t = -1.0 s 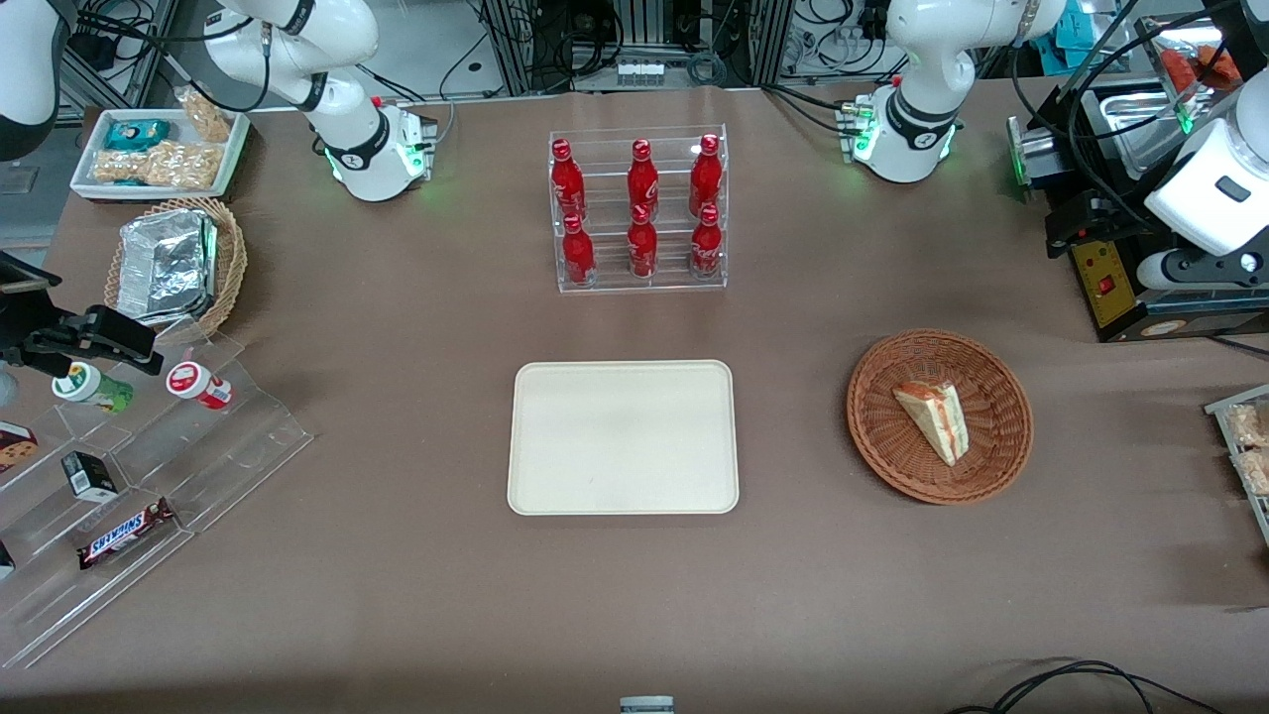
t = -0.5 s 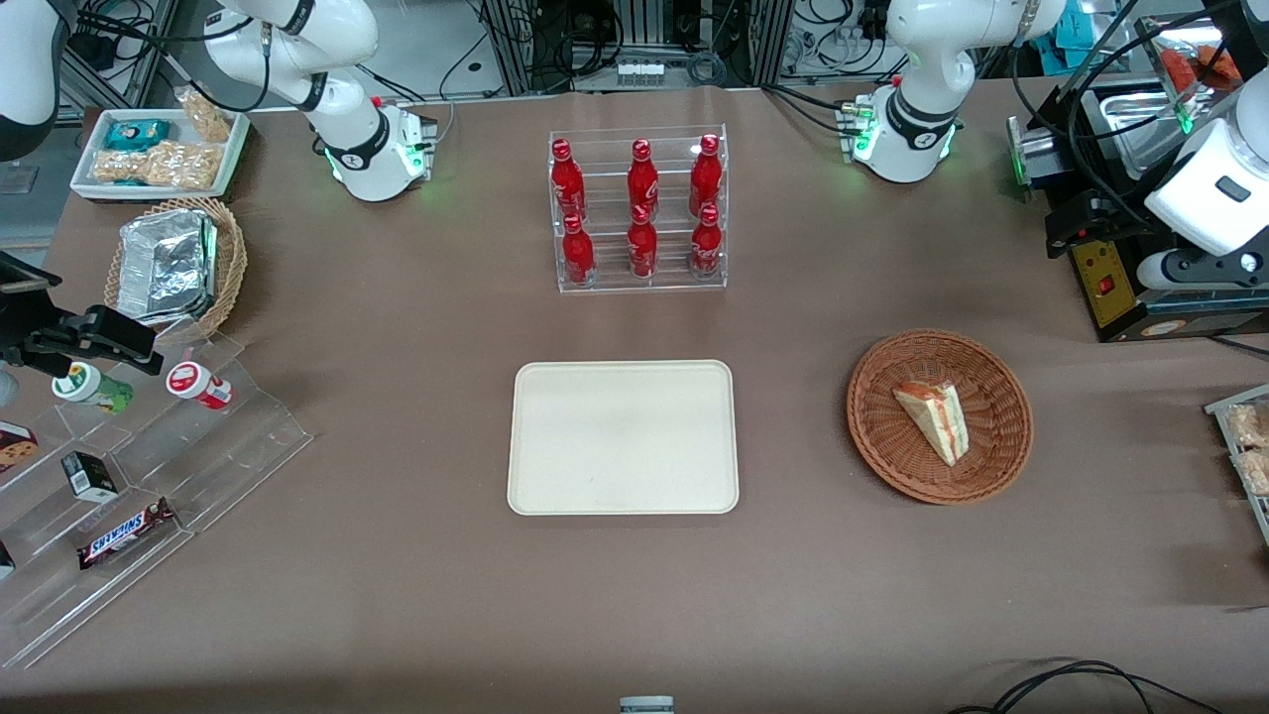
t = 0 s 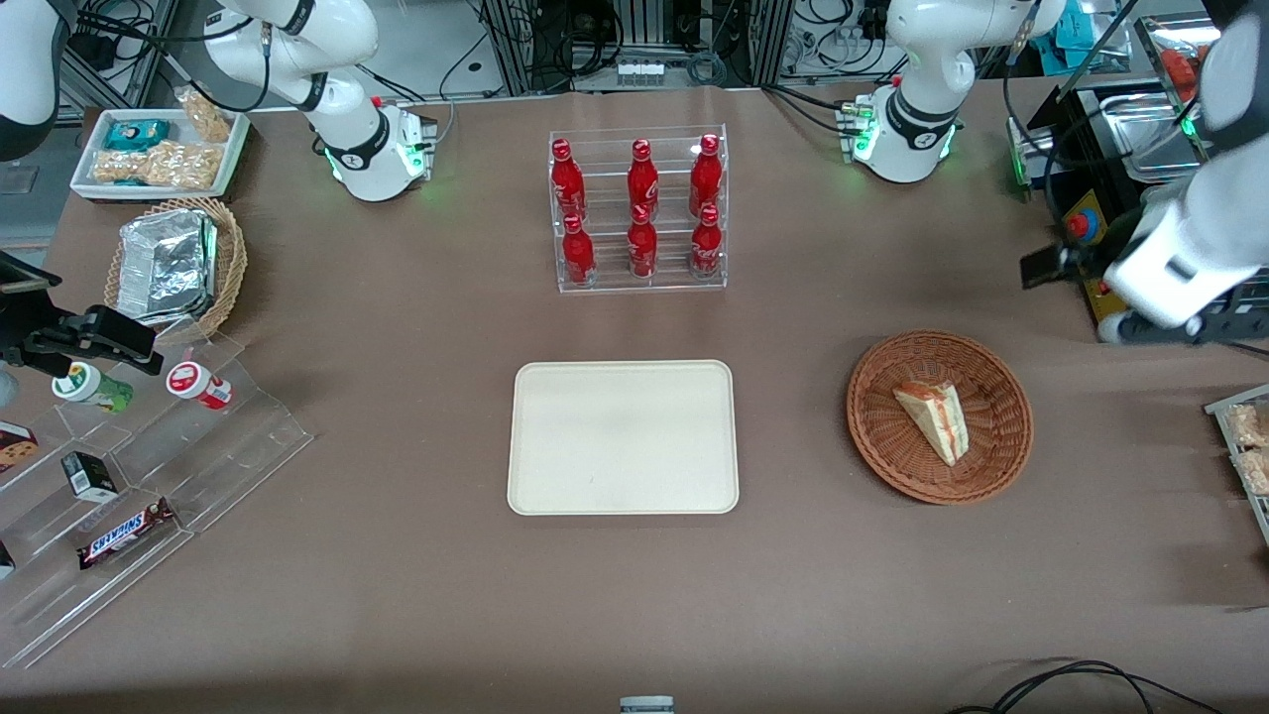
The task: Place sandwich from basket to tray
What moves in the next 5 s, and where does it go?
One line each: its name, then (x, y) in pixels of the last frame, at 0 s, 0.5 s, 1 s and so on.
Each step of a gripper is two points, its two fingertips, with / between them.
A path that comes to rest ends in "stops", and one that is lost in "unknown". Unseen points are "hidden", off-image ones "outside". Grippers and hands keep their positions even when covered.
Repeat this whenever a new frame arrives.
wedge sandwich: (936, 418) (936, 418) (936, 418) (936, 418) (921, 417) (850, 410) (780, 404) (691, 401) (643, 411) stops
right gripper: (1170, 333)/(1225, 327) (1070, 436)/(1113, 420) (1023, 433)/(1059, 418) (977, 431)/(1005, 416) (923, 427)/(946, 414) (845, 419)/(873, 410) (767, 412)/(799, 406) (678, 409)/(705, 408) (629, 425)/(658, 425) (635, 427)/(671, 425) (676, 413)/(726, 407)

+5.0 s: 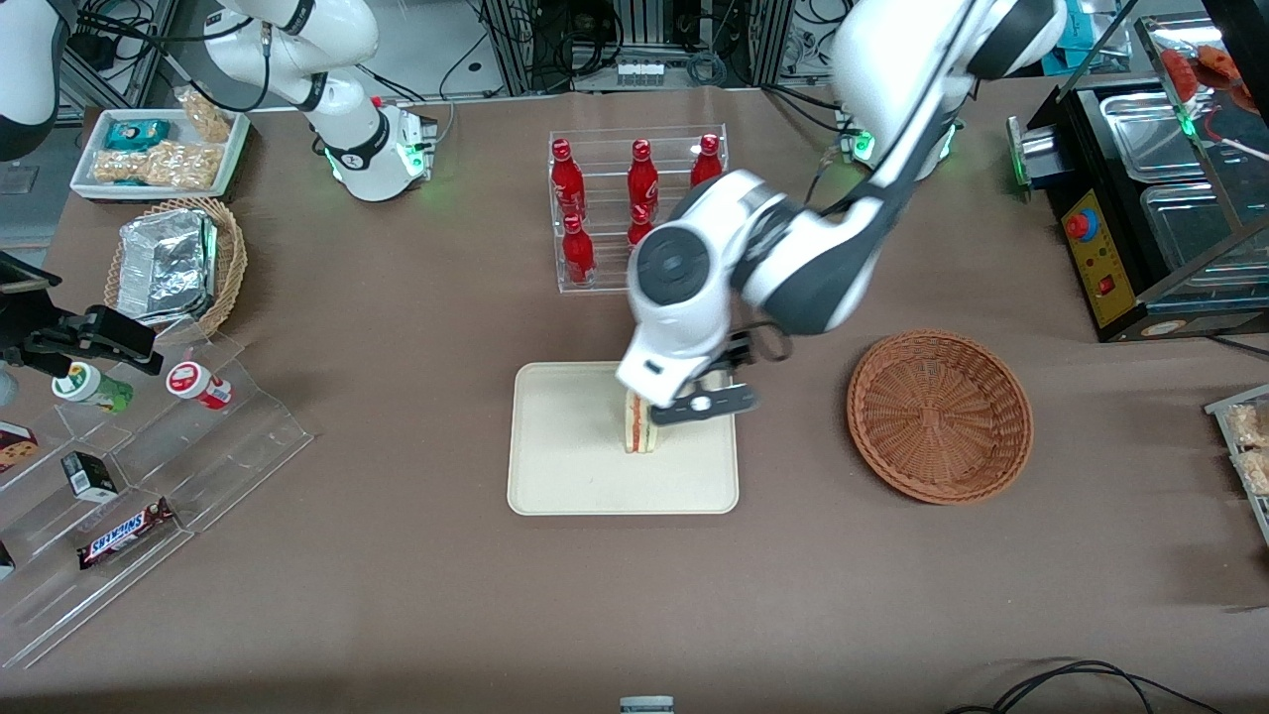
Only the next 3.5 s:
right gripper: (670, 415)/(720, 409) (845, 383)/(896, 377) (1019, 351)/(1073, 345) (1161, 318)/(1216, 312) (1167, 281)/(1221, 275) (1170, 253)/(1223, 247) (1161, 257)/(1214, 251) (1154, 260)/(1208, 254)

